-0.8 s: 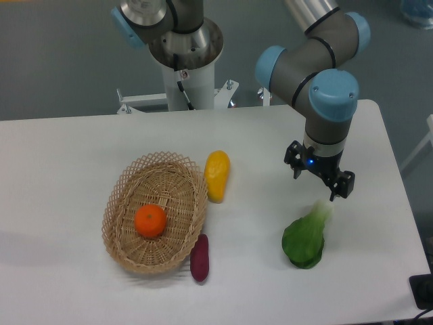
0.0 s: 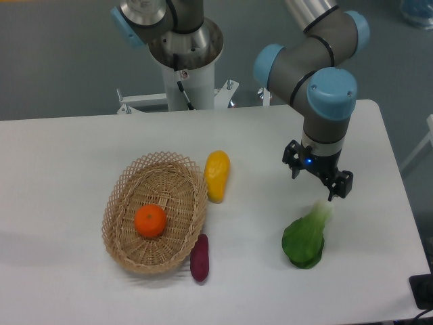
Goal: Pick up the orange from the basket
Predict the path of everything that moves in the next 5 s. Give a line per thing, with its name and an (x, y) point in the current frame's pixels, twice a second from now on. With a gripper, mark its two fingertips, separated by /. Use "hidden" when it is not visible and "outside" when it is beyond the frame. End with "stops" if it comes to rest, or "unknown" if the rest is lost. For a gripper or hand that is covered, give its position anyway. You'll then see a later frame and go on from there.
orange: (150, 221) (150, 221) (150, 221) (150, 221) (150, 221) (150, 221) (150, 221) (149, 222) (149, 222) (185, 216) (245, 202)
gripper: (333, 197)/(299, 176) (313, 204)/(279, 183) (279, 215)/(243, 197) (230, 227)/(190, 217) (184, 236)/(147, 221) (162, 226)/(128, 209) (162, 224)/(130, 208) (163, 227)/(132, 211) (154, 228)/(142, 222) (183, 220)/(169, 216) (248, 210)/(233, 205)

